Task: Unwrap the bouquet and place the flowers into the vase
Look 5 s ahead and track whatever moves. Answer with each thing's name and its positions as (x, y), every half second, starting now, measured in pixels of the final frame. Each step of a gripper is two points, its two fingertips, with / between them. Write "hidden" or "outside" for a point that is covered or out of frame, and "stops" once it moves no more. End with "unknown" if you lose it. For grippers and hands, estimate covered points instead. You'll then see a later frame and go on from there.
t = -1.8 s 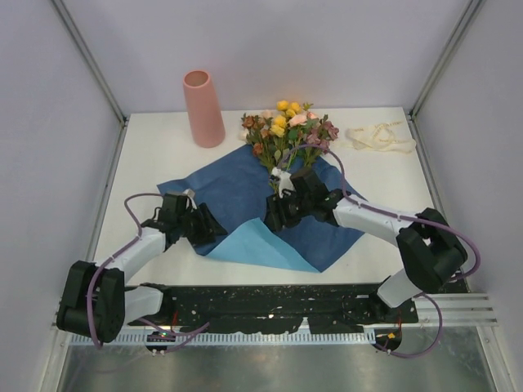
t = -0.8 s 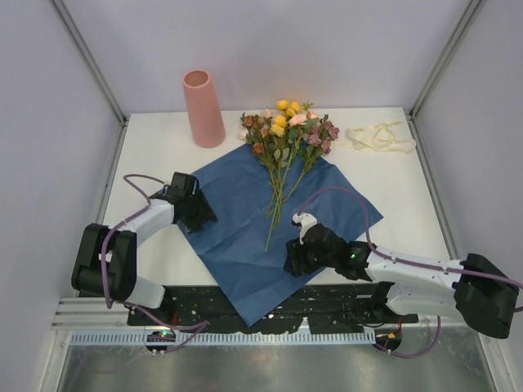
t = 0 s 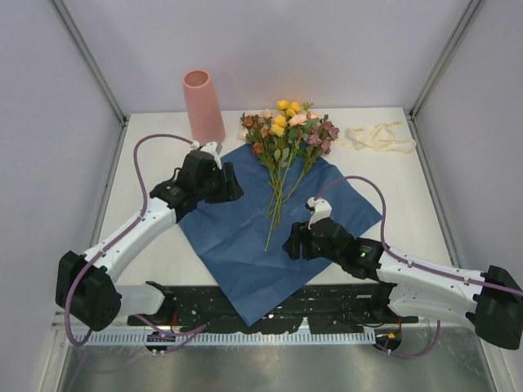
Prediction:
yellow flower stem: (283, 141) (283, 141) (283, 141) (283, 141) (284, 141) (286, 135) (287, 117) (294, 99) (299, 100) (297, 106) (287, 107)
robot's left gripper: (227, 194)/(242, 192) (252, 173)/(265, 174) (275, 168)/(283, 169) (277, 170)/(284, 171) (278, 174)/(282, 174) (278, 175)/(279, 175) (275, 155)/(276, 155) (283, 171)/(284, 171) (288, 173)/(291, 175) (303, 163)/(310, 168) (301, 164)/(302, 165)
robot's right gripper: (285, 245)/(301, 241) (313, 231)/(331, 229) (327, 226)/(345, 224) (330, 228)/(349, 225) (333, 226)/(351, 224) (334, 224)/(353, 222) (315, 218)/(334, 215) (270, 216)/(285, 206) (271, 213)/(272, 212) (276, 227)/(277, 226) (281, 234)/(282, 233)

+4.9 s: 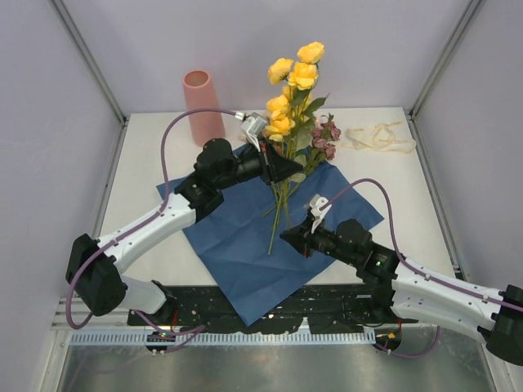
yellow flower stem: (293, 111) (249, 73) (205, 34) (182, 17) (178, 20) (195, 45) (202, 57) stops
robot's left gripper: (301, 164)/(302, 165) (262, 119)/(263, 120) (200, 36)/(201, 36) (188, 12)/(189, 12) (187, 20)/(188, 20) (183, 51)/(202, 50) (177, 80)/(204, 80) (173, 122)/(201, 122) (187, 176)/(212, 181) (192, 186)/(218, 195) (190, 186)/(216, 195)
robot's right gripper: (281, 234)/(282, 233) (278, 237)/(295, 219) (283, 239)/(300, 222) (276, 235)/(295, 220) (274, 233)/(295, 218) (273, 230)/(294, 216) (280, 225)/(301, 212) (284, 203)/(311, 202) (301, 177)/(315, 181) (300, 166)/(310, 171) (289, 158)/(298, 163)

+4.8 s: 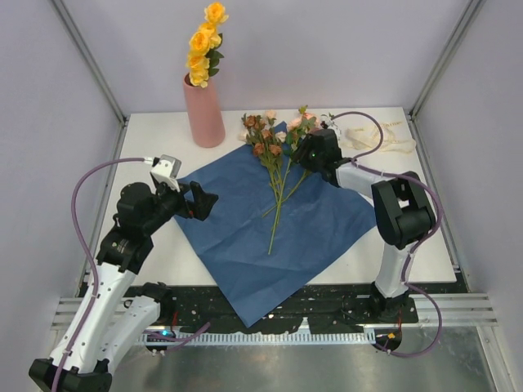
peach flower stem: (290, 162) (290, 162) (290, 162) (291, 152) (286, 136) (253, 148) (225, 158) (223, 155) (212, 140) (146, 68) (124, 33)
robot's left gripper: (191, 186)/(217, 195) (190, 186)/(216, 195) (188, 186)/(215, 194) (188, 185)/(214, 194) (195, 186)/(219, 194) (219, 172)/(233, 182) (236, 174)/(240, 179) (238, 178)/(240, 180) (230, 167)/(230, 167) (164, 85)/(165, 85) (125, 20)/(126, 19)
robot's right gripper: (292, 156)/(301, 161) (284, 161)/(293, 165) (281, 165)/(288, 168) (286, 163)/(287, 163) (283, 146)/(284, 146) (252, 181)/(252, 180) (235, 203)/(236, 202) (234, 200)/(235, 199) (236, 213)/(247, 195) (273, 218)/(285, 196) (279, 211)/(297, 194)

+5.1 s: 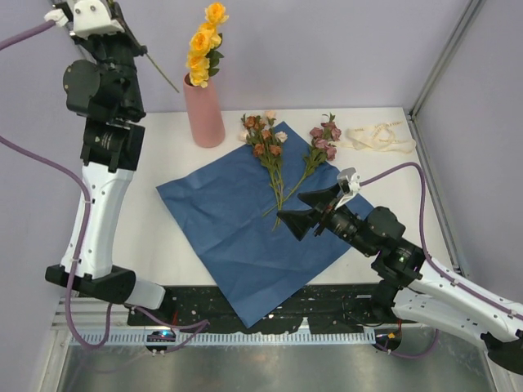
peach flower stem: (123, 29) (145, 22) (155, 19) (173, 34) (180, 49) (180, 59) (185, 61) stops
robot's left gripper: (113, 2)/(114, 2) outside outside (173, 42)/(185, 42) (162, 71)/(196, 70) (175, 129)/(205, 130) (210, 183)/(232, 193) (197, 191)/(221, 203) stops
robot's right gripper: (279, 211)/(297, 194) (276, 211)/(295, 195) (270, 212)/(290, 195) (268, 212)/(288, 196) (267, 204)/(290, 194) (279, 189)/(305, 191) (294, 176)/(309, 181) (284, 173)/(295, 175) (295, 169)/(307, 173) (300, 174)/(310, 180) (304, 172)/(305, 173)

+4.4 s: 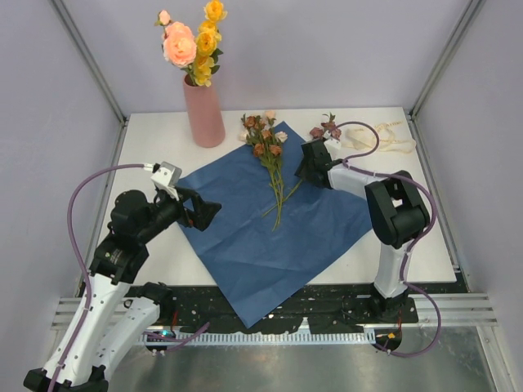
peach flower stem: (184, 61) (184, 61) (184, 61) (184, 61) (184, 61) (184, 61) (184, 61) (184, 61) (184, 61) (183, 61) (172, 57)
mauve rose stem: (314, 158) (312, 153) (309, 146) (301, 129) (276, 133) (250, 136) (227, 128) (206, 116) (176, 58) (180, 19) (181, 27)
robot's left gripper: (196, 191)/(221, 203) (195, 191)/(220, 204) (196, 192)/(221, 204) (196, 192)/(221, 205) (205, 190)/(227, 202) (222, 173)/(235, 189) (243, 172)/(249, 186) (249, 171)/(249, 172) (212, 66)/(213, 66) (194, 17)/(195, 17) (191, 15)/(193, 15)
robot's right gripper: (300, 174)/(312, 180) (303, 174)/(305, 174) (308, 156)/(309, 156) (302, 152)/(303, 152) (299, 144)/(301, 144) (267, 173)/(267, 172) (243, 196)/(243, 196) (242, 208)/(250, 187) (279, 202)/(293, 180) (283, 194)/(302, 175) (279, 192)/(298, 174)

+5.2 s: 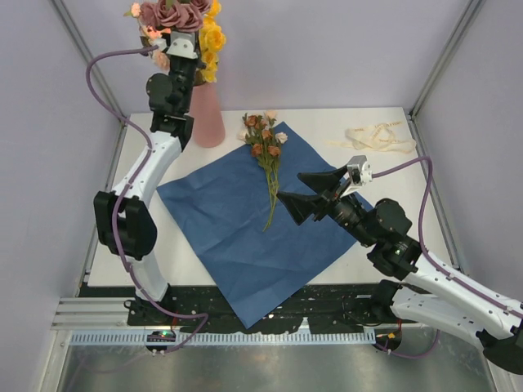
mauve rose stem: (181, 31) (188, 47) (194, 70) stops
rust-brown rose stem: (265, 158) (265, 158) (265, 158) (265, 158) (265, 158) (265, 158) (264, 158) (262, 159) (255, 160) (240, 151) (213, 164)
robot's left gripper: (194, 22)/(196, 23) (197, 47)/(199, 48) (185, 80)/(214, 83) (185, 116)/(213, 117) (195, 158)/(220, 162) (187, 198)/(212, 209) (182, 200)/(209, 210) (181, 201)/(208, 210) (189, 195)/(212, 202) (211, 186)/(227, 192) (227, 189)/(234, 193)
robot's right gripper: (278, 192)/(297, 174) (274, 192)/(293, 175) (273, 185)/(293, 171) (275, 186)/(295, 177) (280, 177)/(300, 175) (276, 177)/(286, 177) (262, 178)/(270, 177) (262, 182)/(265, 181) (263, 182)/(264, 182) (245, 189)/(246, 188) (229, 200)/(230, 200)

